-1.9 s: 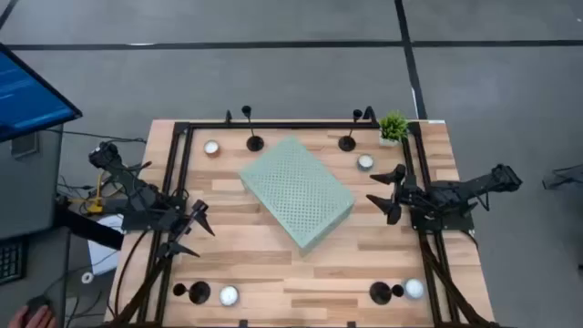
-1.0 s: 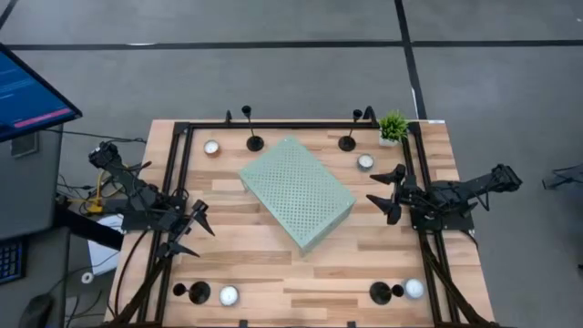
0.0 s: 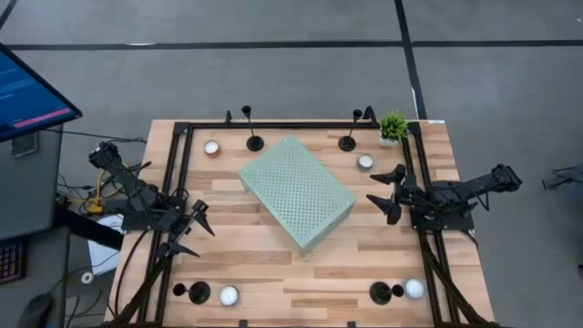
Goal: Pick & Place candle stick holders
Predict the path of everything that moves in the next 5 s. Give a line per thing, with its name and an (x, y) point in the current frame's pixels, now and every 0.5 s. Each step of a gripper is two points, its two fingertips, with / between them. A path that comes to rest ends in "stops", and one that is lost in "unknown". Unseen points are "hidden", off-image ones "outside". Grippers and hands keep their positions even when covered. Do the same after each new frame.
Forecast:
left gripper: (215, 236)/(200, 257) (218, 229)/(205, 251) (222, 215)/(214, 237) (227, 201)/(223, 222) (225, 184)/(226, 199) (225, 154)/(234, 171) (243, 118)/(260, 150) (246, 97)/(262, 127) (235, 106)/(247, 122) (238, 119)/(249, 132) (244, 118)/(253, 130)

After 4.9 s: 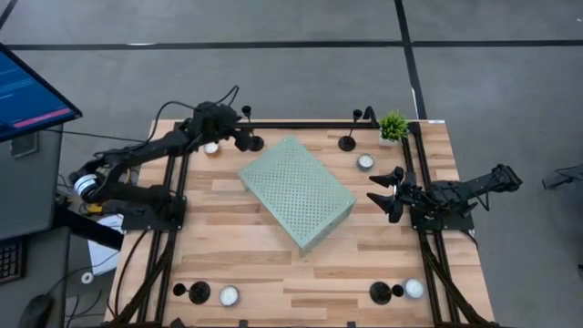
tall black candlestick holder: (252, 130) (251, 129) (250, 129) (251, 115) (262, 109) (285, 125) (283, 135) (285, 135) stops
left gripper: (244, 118)/(253, 130) (246, 118)/(252, 127) (247, 119)/(251, 124) (249, 107)/(252, 110) (260, 102)/(263, 105) (283, 117)/(285, 120) (284, 127)/(286, 130) (288, 128)/(289, 130) (290, 127)/(290, 130) stops

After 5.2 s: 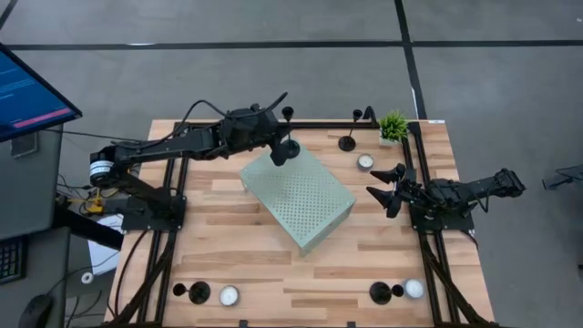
left gripper: (291, 124)/(293, 129) (289, 121)/(296, 133) (268, 115)/(276, 130) (249, 115)/(258, 130) (243, 122)/(253, 134) stops
right gripper: (370, 172)/(366, 187) (370, 172)/(366, 187) (378, 162)/(380, 176) (407, 134)/(401, 140) (409, 123)/(398, 136) (396, 124)/(380, 137) (365, 128)/(350, 137) (359, 128)/(343, 138) (358, 128)/(343, 138) (357, 126)/(343, 136) (355, 124)/(344, 131)

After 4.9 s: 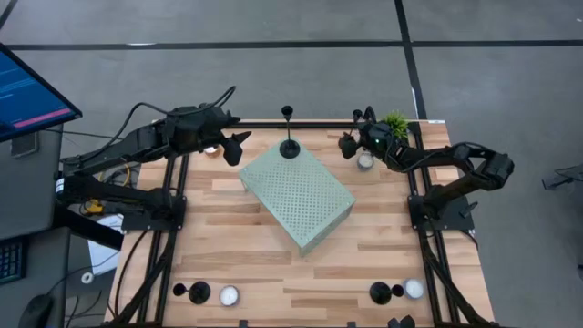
short black candlestick holder: (351, 131) (351, 131) (336, 142) (321, 152) (309, 159) (308, 154) (305, 152) stops
right gripper: (356, 124)/(343, 131) (353, 127)/(348, 129) (337, 137)/(334, 139) (321, 147)/(319, 150) (308, 154)/(307, 157) (305, 149)/(304, 151) (303, 146)/(302, 149) (300, 146)/(299, 149) (300, 146)/(299, 149) (300, 146)/(300, 149) (313, 142)/(309, 150)

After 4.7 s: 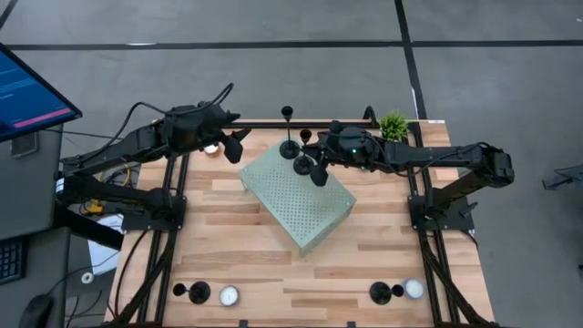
white candle in silver tin: (365, 163) (365, 163) (365, 163) (365, 163) (365, 163) (365, 163) (365, 163) hidden hidden hidden (330, 183)
right gripper: (301, 146)/(300, 149) (322, 140)/(315, 150) (346, 138)/(334, 153) (376, 154)/(358, 161) (377, 156)/(355, 160) (376, 159)/(355, 163) (376, 159)/(357, 162) (379, 152)/(360, 156) (381, 145)/(364, 150) (360, 162)/(344, 167) (337, 180)/(321, 186)

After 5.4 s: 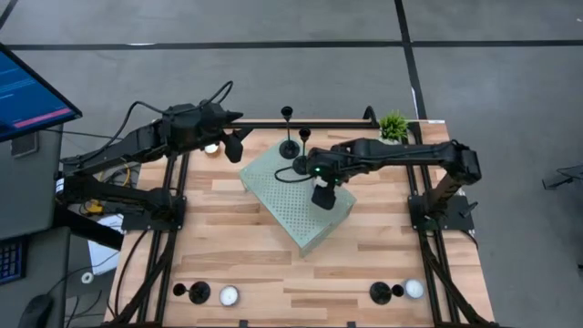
left gripper: (244, 114)/(254, 128) (244, 114)/(254, 128) (244, 114)/(254, 128) (240, 116)/(251, 129) (224, 121)/(238, 128) (201, 128)/(220, 126) (198, 136)/(217, 130) (198, 146)/(219, 139) (199, 148)/(220, 142) (201, 152)/(221, 146) (204, 153)/(219, 146)
right gripper: (329, 180)/(313, 187) (329, 180)/(313, 187) (331, 180)/(311, 187) (338, 175)/(318, 186) (346, 167)/(329, 183) (355, 158)/(341, 179) (356, 157)/(344, 179) (356, 159)/(344, 181) (356, 157)/(343, 179) stops

